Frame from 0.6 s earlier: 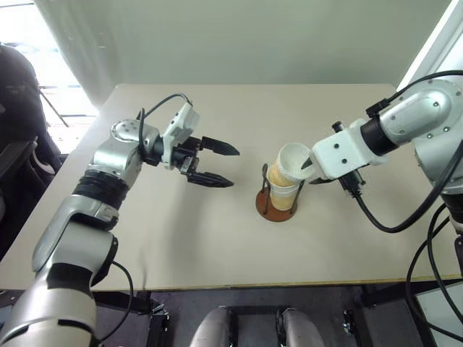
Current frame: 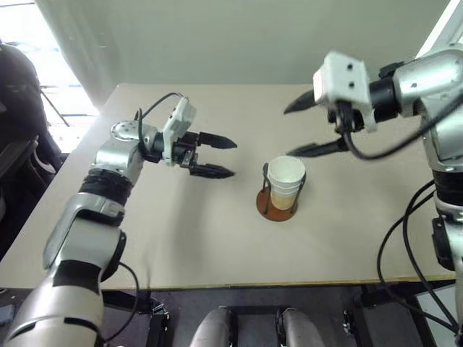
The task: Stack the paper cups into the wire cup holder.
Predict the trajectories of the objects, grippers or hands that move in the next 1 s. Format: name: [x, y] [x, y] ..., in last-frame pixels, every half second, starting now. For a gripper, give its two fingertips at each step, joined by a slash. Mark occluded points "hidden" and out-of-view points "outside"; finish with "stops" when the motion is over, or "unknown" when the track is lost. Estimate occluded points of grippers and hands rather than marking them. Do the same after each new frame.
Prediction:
left gripper: [237, 146]/[235, 174] [217, 119]/[229, 140] [199, 96]/[218, 113]
right gripper: [284, 113]/[287, 153] [355, 101]/[333, 121] [372, 119]/[347, 132]

